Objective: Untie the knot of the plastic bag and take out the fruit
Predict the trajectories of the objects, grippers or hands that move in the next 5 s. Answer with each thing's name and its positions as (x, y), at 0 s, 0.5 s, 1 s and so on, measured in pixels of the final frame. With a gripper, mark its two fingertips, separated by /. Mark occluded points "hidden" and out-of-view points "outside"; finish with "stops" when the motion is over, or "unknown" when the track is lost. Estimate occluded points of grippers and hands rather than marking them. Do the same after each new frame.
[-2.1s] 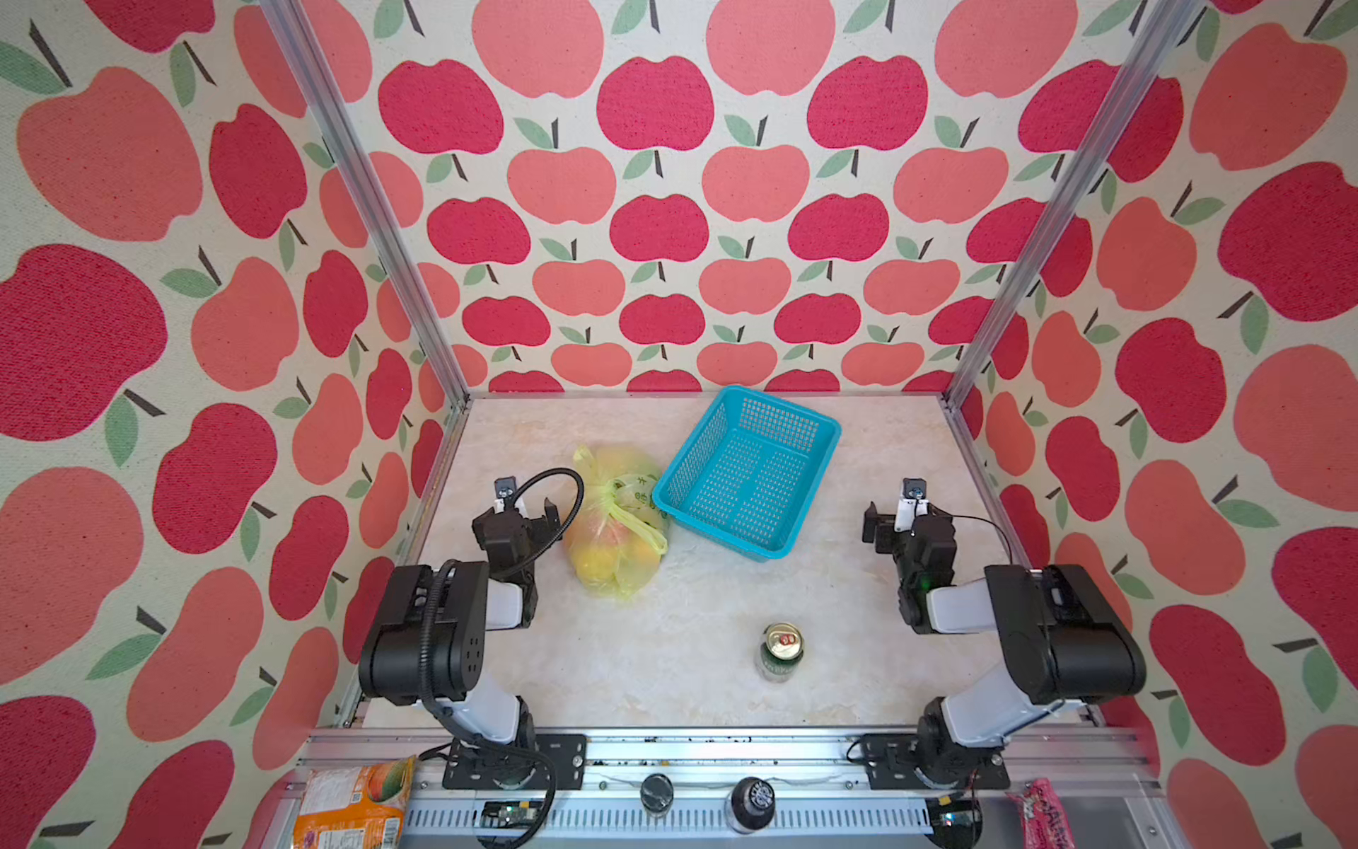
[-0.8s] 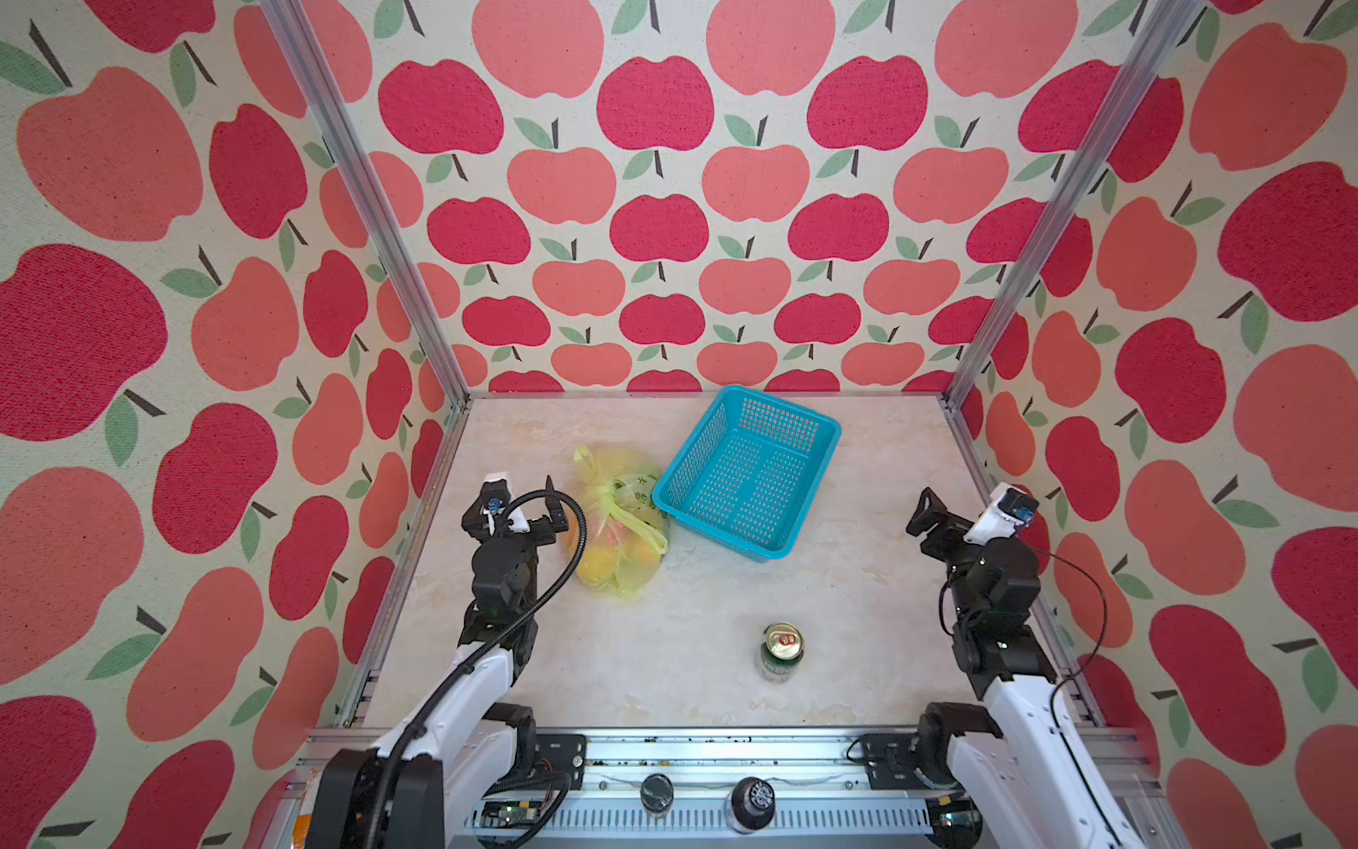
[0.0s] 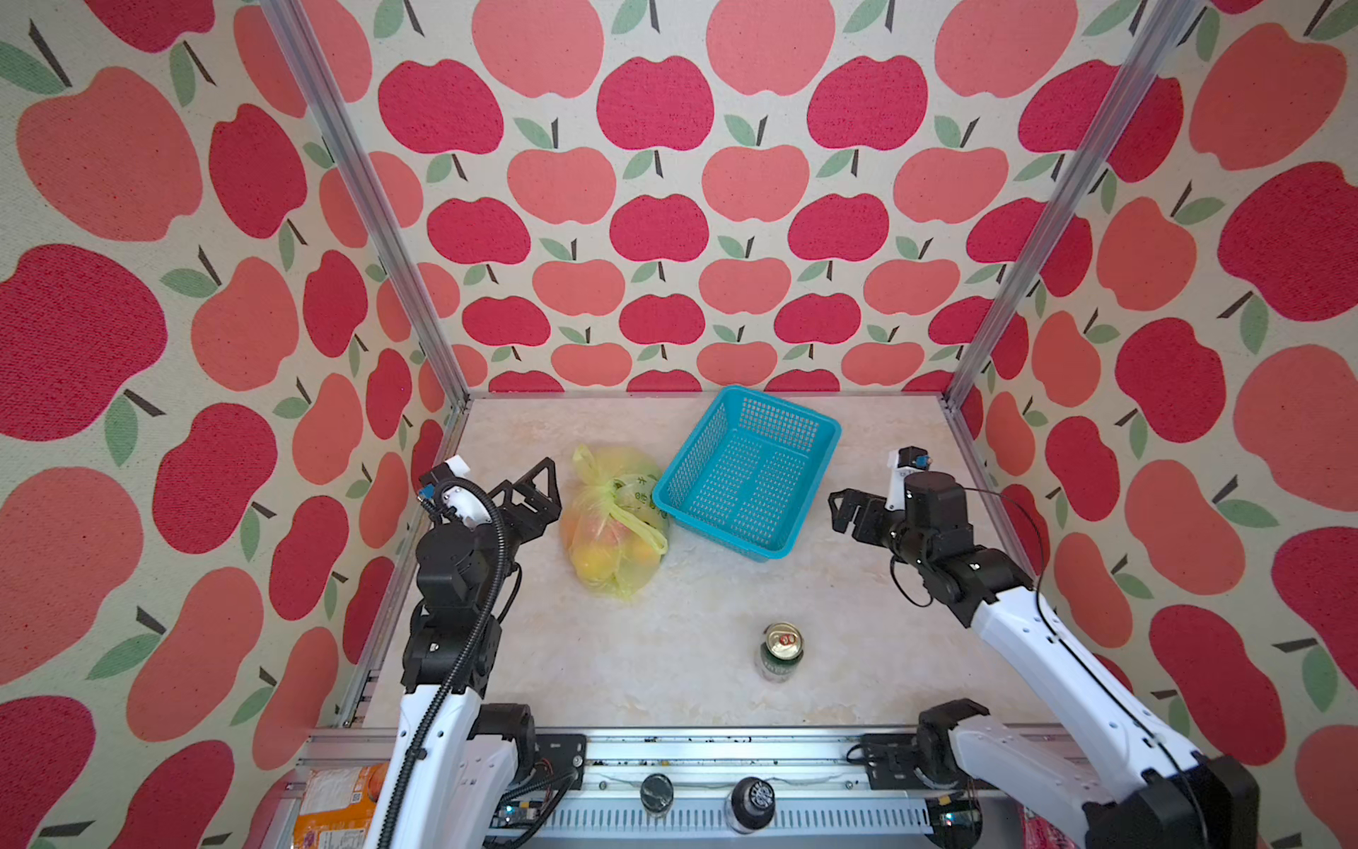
teal plastic basket: (747, 471) (747, 471) (755, 473) (808, 495) stops
left gripper: (499, 480)/(550, 458) (505, 475)/(550, 454) (505, 482)/(545, 463) (516, 480)/(554, 465) (562, 462)/(589, 456) (567, 458)/(591, 454) (565, 461)/(589, 458) (563, 465)/(588, 462) (564, 476)/(589, 475) (572, 495)/(595, 495) (588, 501)/(606, 504)
right gripper: (832, 497)/(859, 499) (802, 503)/(806, 518) (808, 505)/(813, 514) (866, 520)/(870, 529) (845, 508)/(858, 518) (691, 541)/(712, 562) (655, 526)/(677, 548) (657, 496)/(677, 516) (644, 480)/(663, 499) (616, 485)/(637, 502) (623, 484)/(640, 500)

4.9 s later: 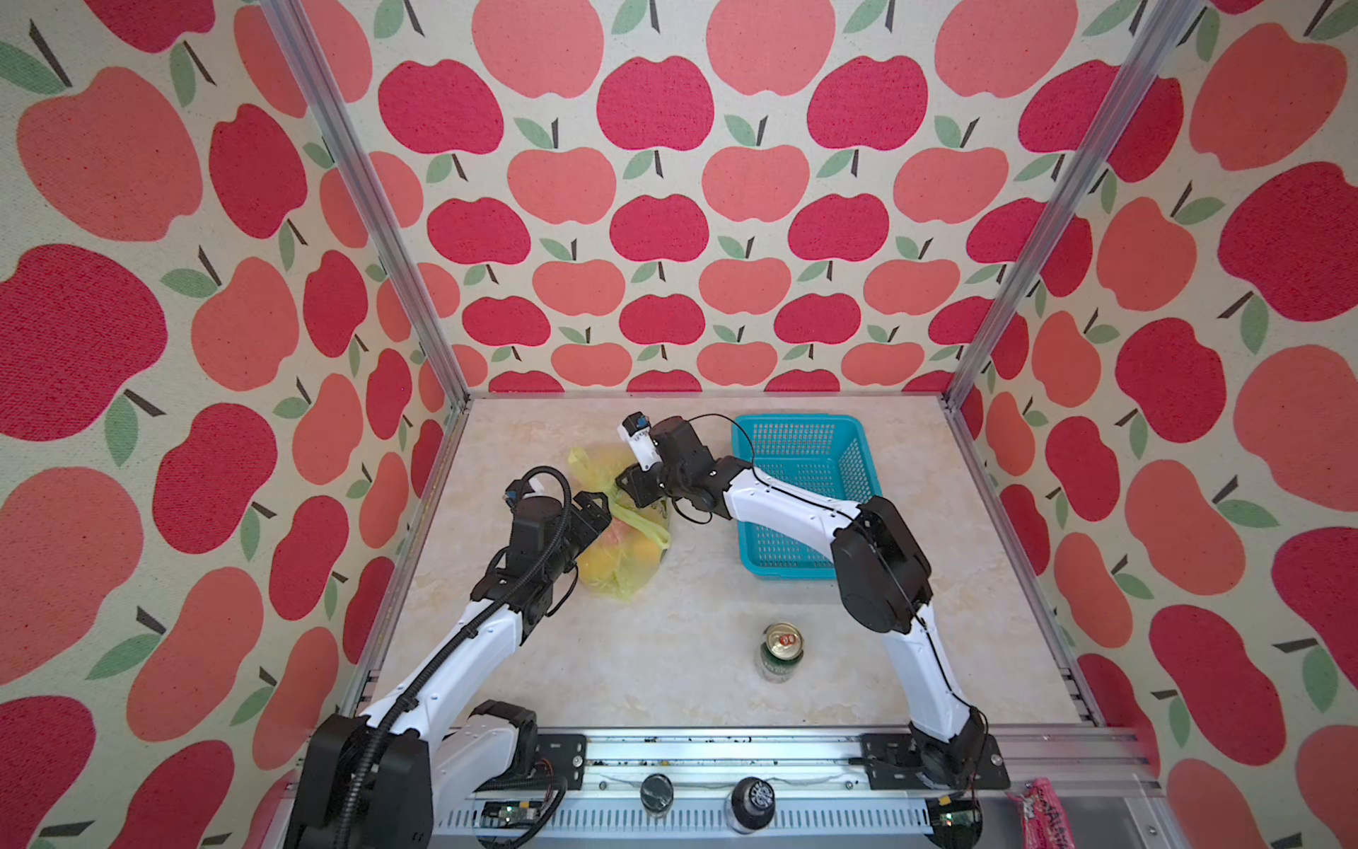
yellow plastic bag of fruit: (617, 522) (628, 526) (634, 524) (641, 526) (641, 529) (641, 531) (639, 539) (628, 550) (627, 554) stops
left gripper: (584, 497)/(605, 499) (605, 520)/(611, 524) (609, 484)/(615, 488) (581, 482)/(586, 486) (562, 490)/(567, 494) (552, 497)/(556, 501) (550, 507)/(554, 512) (520, 507)/(541, 512) (535, 498)/(557, 502) (551, 489)/(572, 492) (567, 480)/(588, 482)
right gripper: (617, 480)/(637, 499) (647, 499)/(651, 505) (666, 492)/(671, 499) (694, 490)/(698, 497) (711, 490)/(715, 497) (721, 490)/(726, 497) (726, 503)/(730, 507) (713, 514)/(721, 524) (692, 516)/(704, 530) (672, 518)/(686, 536) (651, 520)/(668, 541)

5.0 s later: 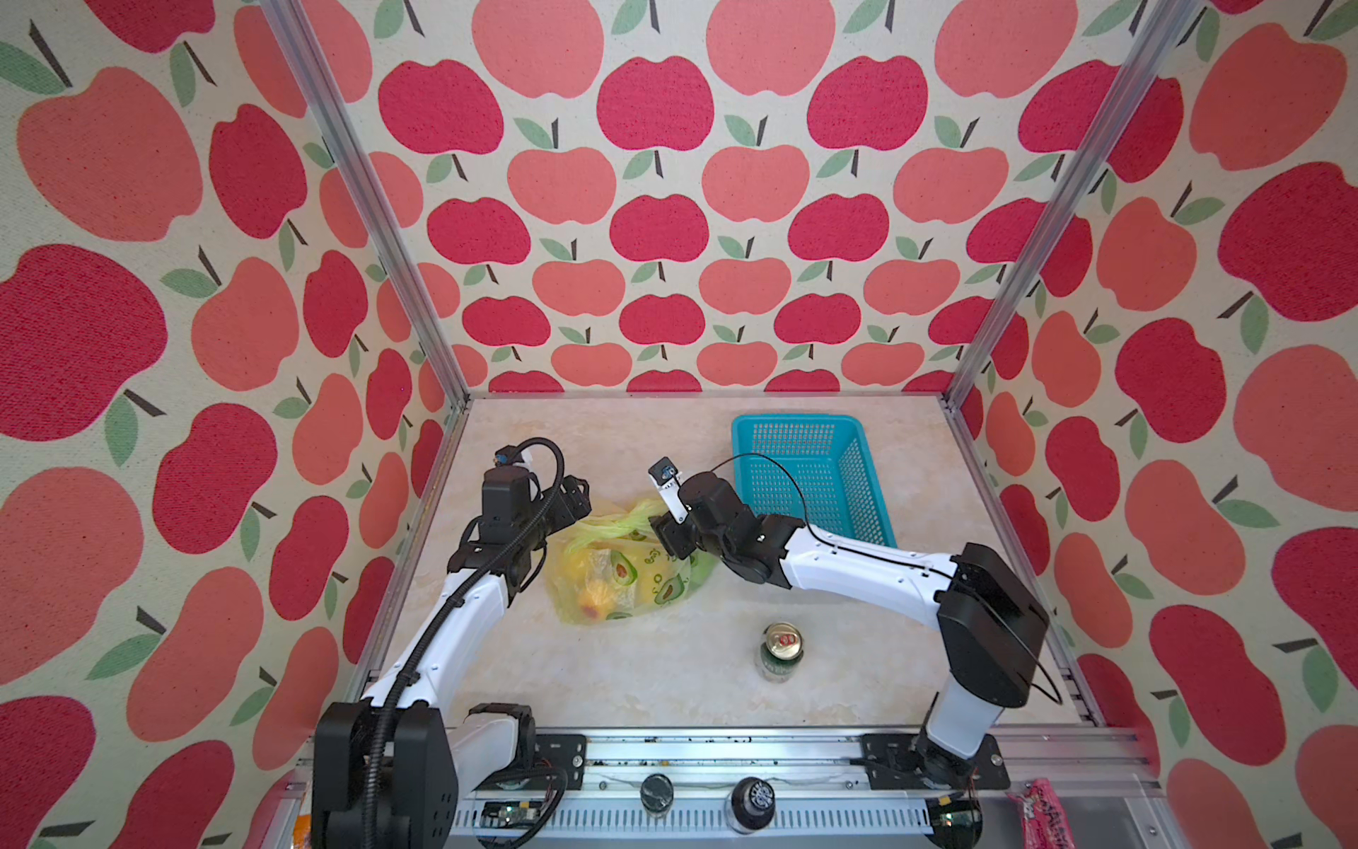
yellow plastic bag of fruit: (626, 562) (630, 559) (637, 554) (643, 551) (648, 549) (654, 548) (654, 548) (651, 545) stops
left gripper: (567, 480)/(588, 482) (580, 478)/(601, 482) (588, 473)/(610, 477) (602, 471)/(625, 474) (621, 477)/(643, 481) (641, 482)/(662, 488) (626, 482)/(645, 490) (615, 495)/(622, 499) (588, 481)/(594, 485) (566, 483)/(571, 487) (573, 478)/(580, 482)
right gripper: (651, 520)/(668, 541) (672, 514)/(680, 524) (692, 500)/(697, 507) (702, 492)/(706, 498) (706, 491)/(711, 498) (711, 490)/(715, 497) (711, 490)/(715, 497) (711, 488)/(715, 495) (737, 489)/(741, 495) (756, 495)/(766, 501) (721, 494)/(753, 506)

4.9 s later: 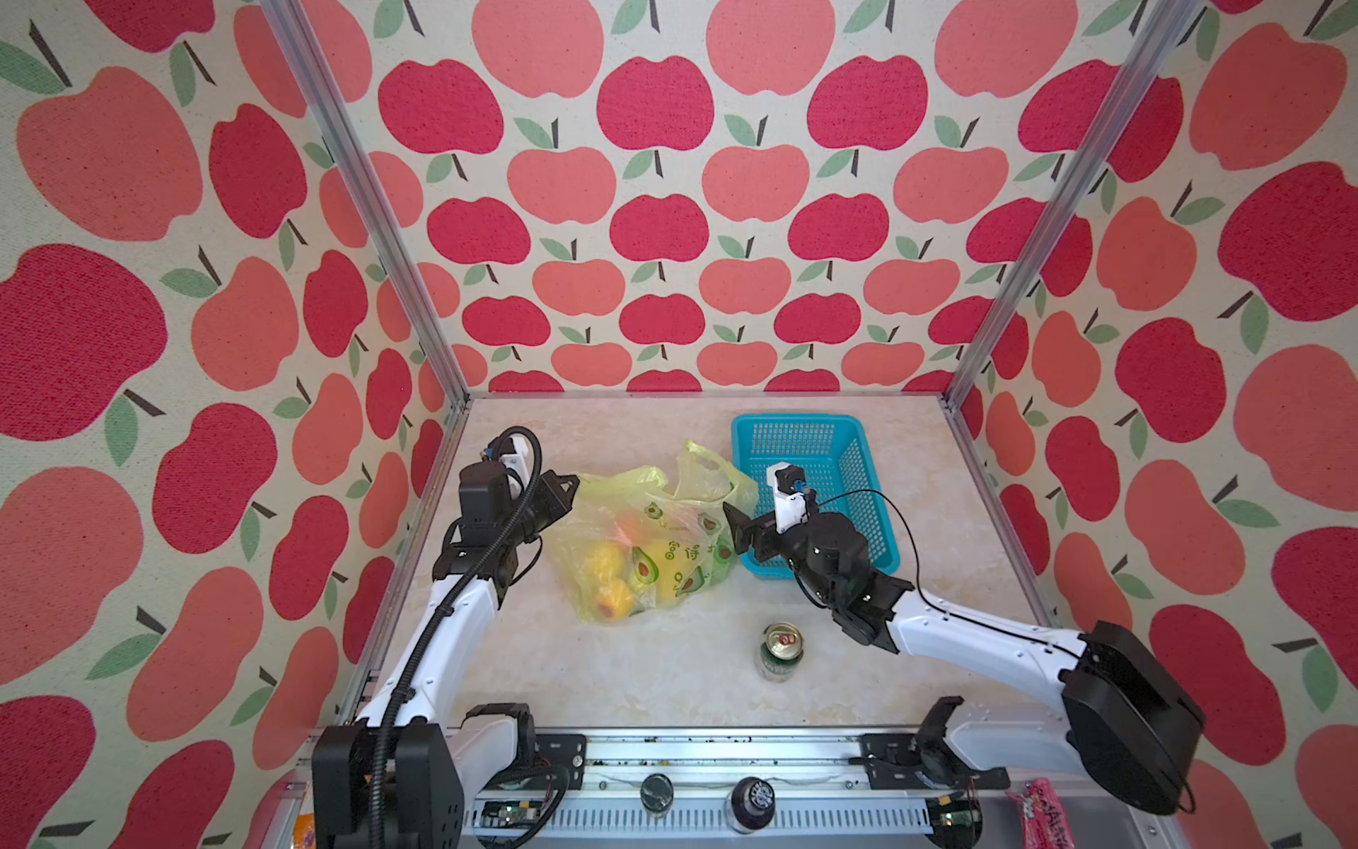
yellow plastic bag of fruit: (649, 535) (651, 535) (648, 526) (649, 519) (653, 518) (656, 518) (659, 518) (661, 518) (660, 516) (656, 514) (654, 483)
left gripper: (573, 478)/(579, 482) (574, 478)/(581, 482) (557, 464)/(574, 461) (584, 449)/(604, 450) (618, 445)/(637, 451) (633, 445)/(652, 451) (647, 451)/(667, 457) (661, 458)/(682, 463) (660, 449)/(676, 455) (653, 434)/(661, 439) (606, 363)/(612, 367)
right gripper: (724, 505)/(760, 518) (713, 449)/(726, 457) (714, 409)/(718, 415) (730, 399)/(734, 405) (735, 403)/(739, 407) (731, 405)/(735, 409) (736, 400)/(740, 405) (741, 396)/(745, 401) stops

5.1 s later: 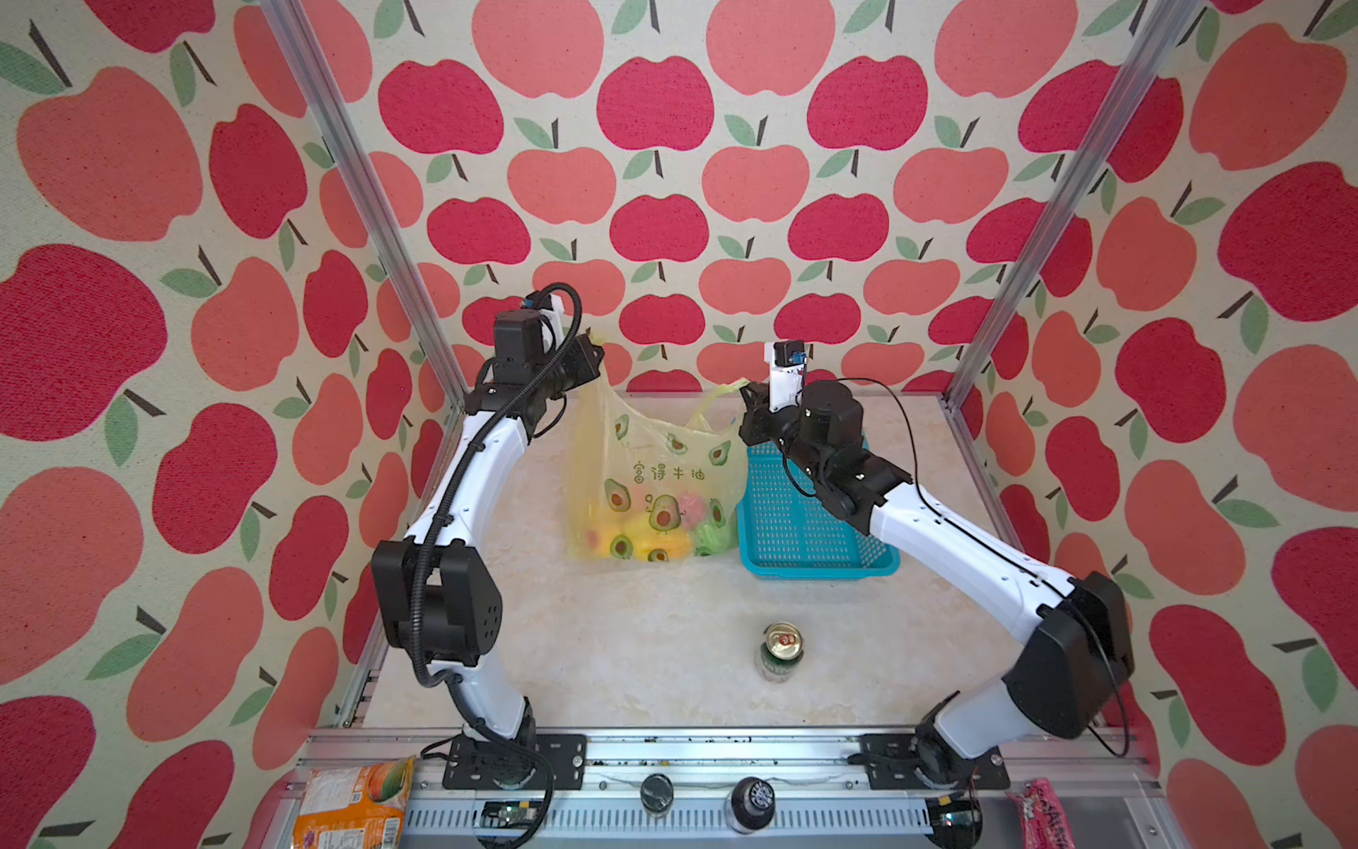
yellow plastic bag of fruit: (654, 475) (660, 424) (660, 455) (656, 480) (645, 458) (637, 450) (634, 471) stops
left gripper: (594, 346)/(601, 350) (578, 350)/(584, 356) (585, 439)/(591, 444) (570, 475)/(576, 480) (557, 398)/(563, 403) (561, 396)/(577, 402) (569, 480)/(603, 486) (522, 437)/(560, 424) (567, 456)/(590, 454) (579, 462)/(600, 460) (637, 407)/(657, 418)
right gripper: (741, 388)/(745, 393) (733, 341)/(737, 346) (738, 370)/(743, 375) (727, 368)/(731, 372) (711, 332)/(715, 336) (708, 374)/(722, 378) (711, 473)/(741, 478) (685, 480)/(728, 484) (651, 501)/(666, 512) (694, 490)/(702, 497) (713, 466)/(717, 472)

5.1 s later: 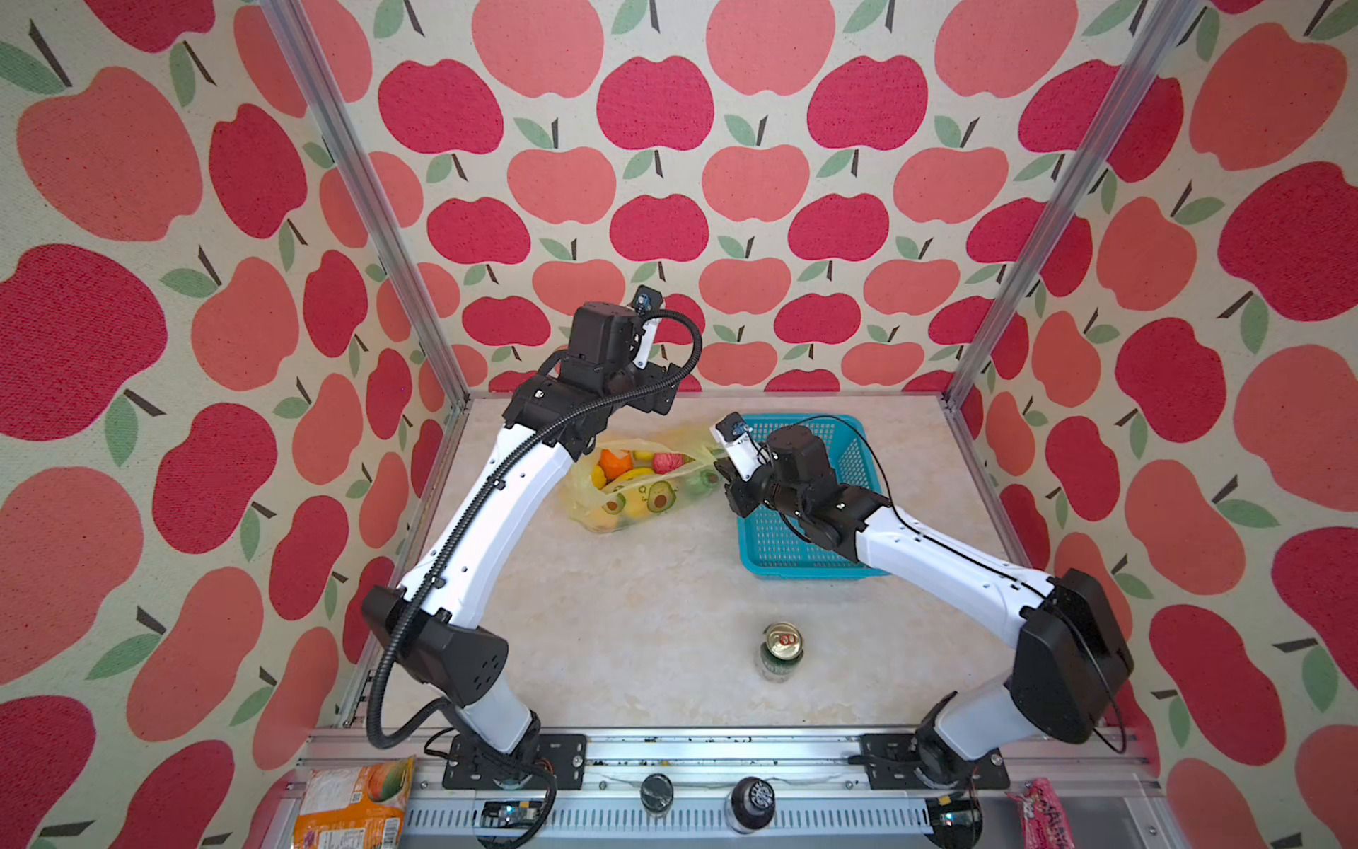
yellow plastic bag of fruit: (643, 475) (649, 478) (650, 478) (651, 467) (651, 457) (657, 473) (664, 515) (667, 546) (669, 556) stops
left gripper: (651, 393)/(671, 408) (645, 454)/(671, 467) (642, 463)/(662, 474) (638, 416)/(645, 421) (639, 395)/(645, 399) (653, 425)/(659, 429) (668, 483)/(674, 487) (672, 517)/(678, 522) stops
right gripper: (715, 461)/(719, 467) (736, 452)/(741, 456) (734, 453)/(738, 457) (729, 459)/(741, 461) (721, 466)/(746, 462) (718, 475)/(751, 467) (710, 500)/(744, 491) (694, 536)/(727, 526) (696, 540)/(723, 527) (715, 509)/(735, 514) (734, 484)/(749, 520)

